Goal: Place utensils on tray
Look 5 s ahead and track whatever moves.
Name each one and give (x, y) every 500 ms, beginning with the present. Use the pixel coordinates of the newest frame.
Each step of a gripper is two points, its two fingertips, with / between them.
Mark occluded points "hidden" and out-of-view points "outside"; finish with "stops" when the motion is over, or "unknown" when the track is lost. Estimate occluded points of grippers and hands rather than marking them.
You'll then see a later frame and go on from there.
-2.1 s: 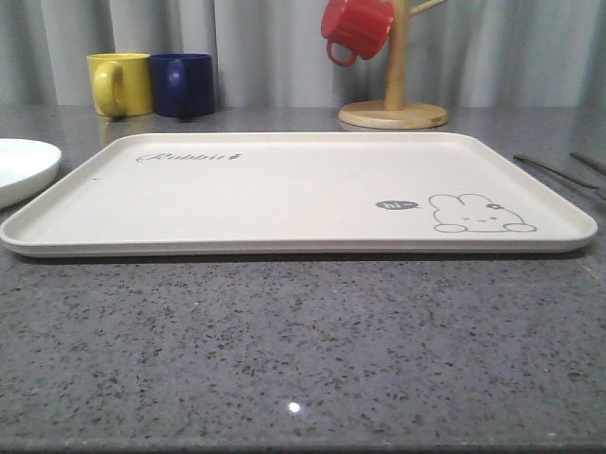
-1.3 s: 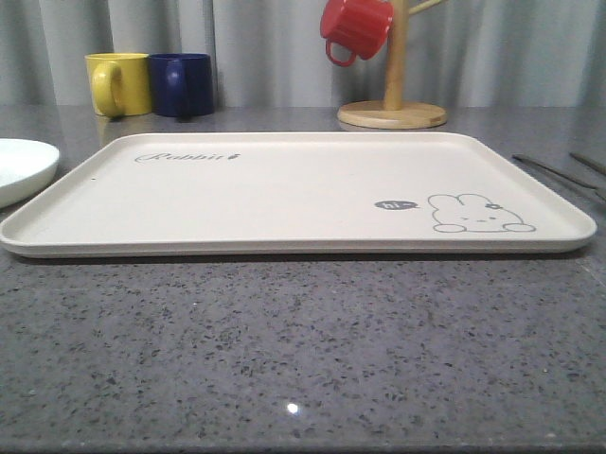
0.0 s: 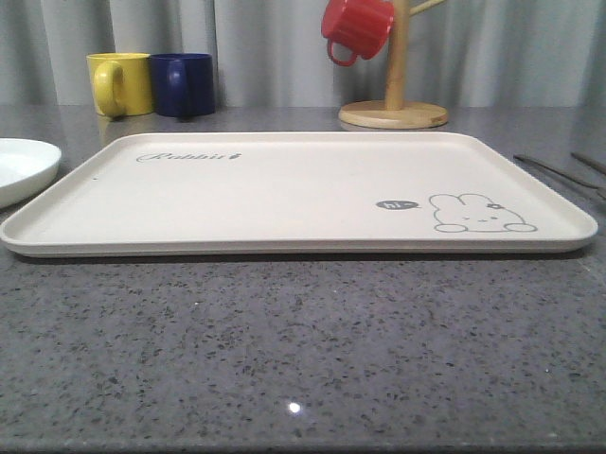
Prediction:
white round plate: (25, 170) (25, 170) (25, 170) (25, 170) (24, 170) (24, 169) (26, 128) (68, 44) (131, 105) (193, 165) (208, 182)
robot's left gripper: outside outside outside outside outside outside outside outside (78, 102)/(79, 101) (114, 143)/(115, 142) (110, 156)/(124, 151)

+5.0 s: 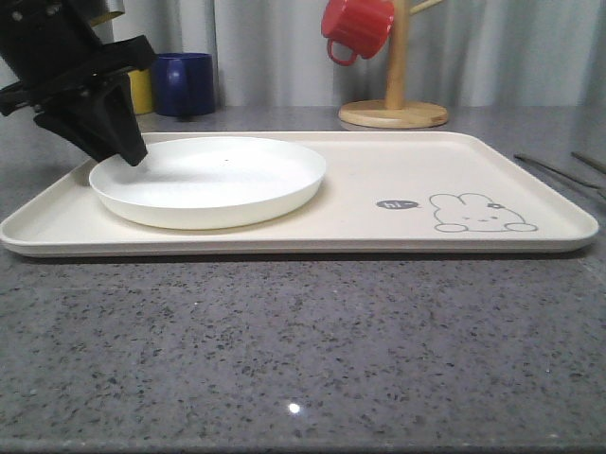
robot's left gripper: (110, 156)/(124, 151) (90, 71)/(118, 61) outside outside outside stops
robot's right gripper: outside outside outside outside outside outside outside outside outside (579, 139)/outside (557, 189)/(599, 187)

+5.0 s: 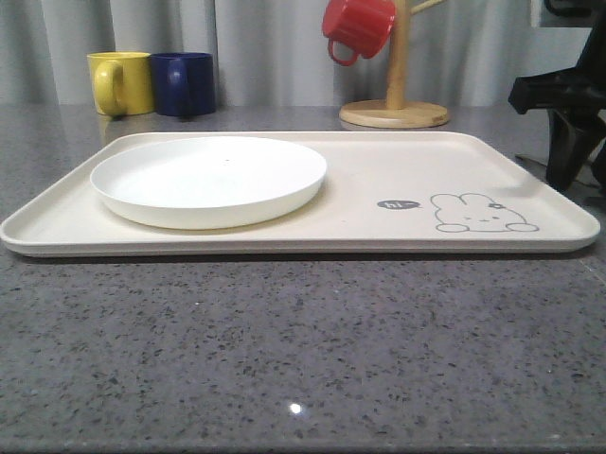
metal fork: (570, 178) (570, 177) (565, 130) (432, 137) (409, 161) (385, 184) (379, 190) stops
robot's right gripper: (557, 189)/(599, 187) (566, 192)/(580, 191) (558, 143)/(565, 143) (411, 130)/(418, 130) (368, 160)/(375, 160) (364, 182)/(372, 183) (348, 179)/(386, 181) (448, 72)/(489, 73) outside outside outside

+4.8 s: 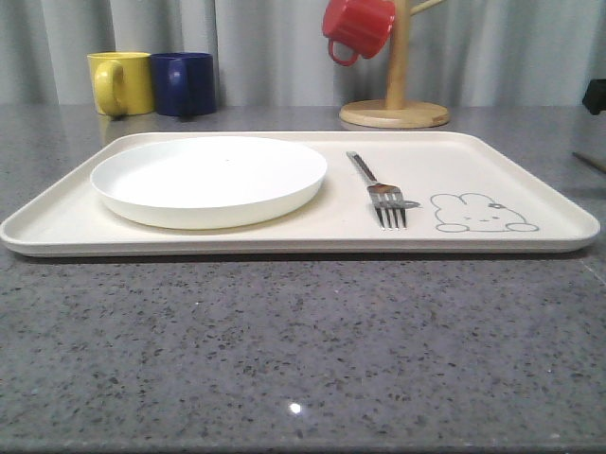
pair of metal chopsticks: (591, 164) (591, 159) (558, 142) (450, 134) (427, 174) (424, 190) (417, 191) stops
robot's right gripper: outside outside (604, 135)/outside (438, 128)/(452, 131) (413, 172)/(426, 175) (411, 189)/(424, 191) (400, 184)/(434, 191) (527, 90)/(567, 95) outside outside outside

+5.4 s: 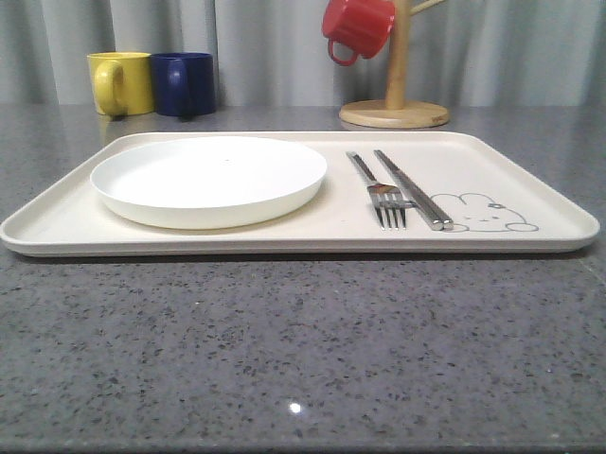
metal spoon: hidden hidden hidden (499, 158) (491, 189) stops
robot's right gripper: outside outside (557, 102)/(564, 103) (465, 158)/(471, 159) (462, 183)/(469, 183) (446, 160)/(483, 164) (583, 43)/outside outside outside outside outside

